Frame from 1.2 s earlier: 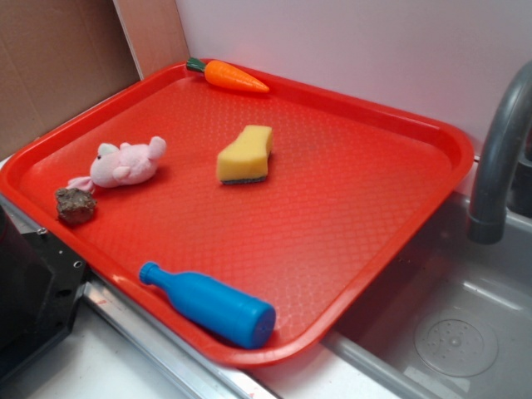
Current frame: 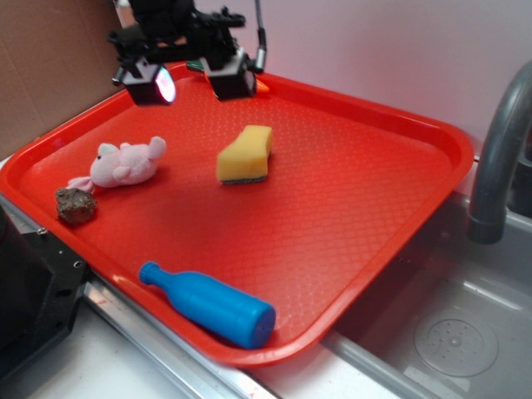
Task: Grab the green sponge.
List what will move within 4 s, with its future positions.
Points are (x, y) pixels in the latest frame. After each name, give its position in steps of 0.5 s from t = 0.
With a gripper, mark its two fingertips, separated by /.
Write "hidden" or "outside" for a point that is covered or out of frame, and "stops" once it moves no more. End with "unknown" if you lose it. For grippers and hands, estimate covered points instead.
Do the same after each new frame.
yellow sponge with green scouring pad: (245, 155) (245, 156) (236, 158) (219, 160) (219, 160) (216, 161) (212, 161) (169, 95) (131, 7)
robot's right gripper: (164, 95)/(229, 88) (205, 143)/(262, 141) (221, 138)/(246, 139) (159, 38)/(169, 38) (147, 32)/(172, 32) (201, 134)/(253, 136) (214, 161)/(250, 165) (180, 101)/(205, 106) outside

